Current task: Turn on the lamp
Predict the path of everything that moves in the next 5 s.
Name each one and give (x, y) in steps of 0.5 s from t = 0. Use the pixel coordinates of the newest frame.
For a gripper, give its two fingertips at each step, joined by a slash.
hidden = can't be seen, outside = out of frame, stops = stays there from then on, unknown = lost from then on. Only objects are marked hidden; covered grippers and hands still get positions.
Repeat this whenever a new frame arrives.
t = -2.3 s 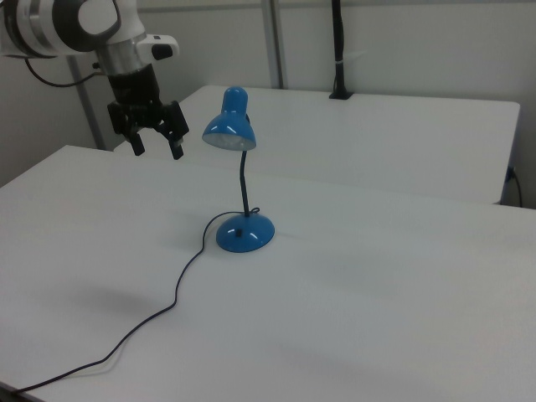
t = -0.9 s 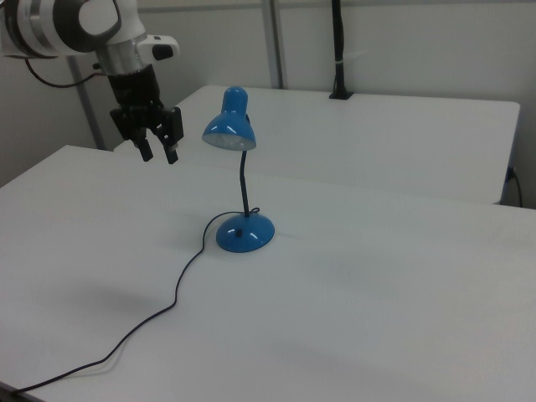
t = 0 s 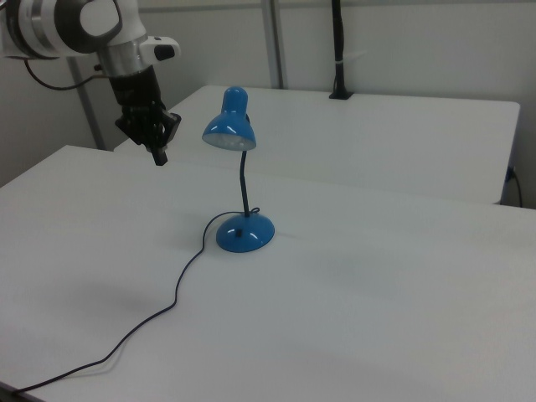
gripper: (164, 163)/(163, 163) (170, 168)/(169, 168) (181, 182)/(181, 182) (191, 223)/(190, 223) (197, 245)/(196, 245) (209, 233)/(209, 233) (220, 227)/(219, 227) (233, 228)/(233, 228) (245, 227)/(244, 227) (240, 224)/(240, 224) (240, 223)/(240, 223)

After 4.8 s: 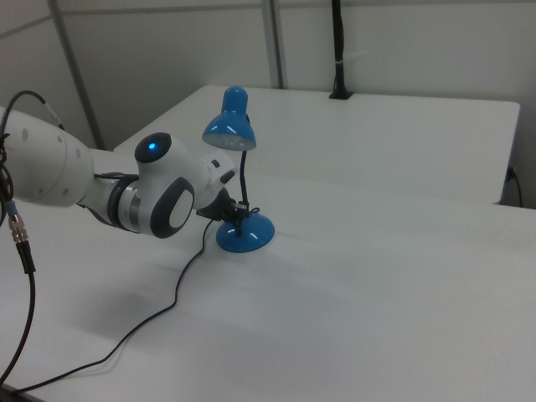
gripper: (240, 224)/(239, 224) (239, 225)/(239, 225) (239, 226)/(239, 226) (240, 227)/(240, 227) (241, 227)/(240, 227) (243, 226)/(242, 226) (223, 239)/(223, 239) (190, 232)/(190, 232) (171, 190)/(170, 190) (164, 166)/(153, 165) (165, 158)/(129, 154)

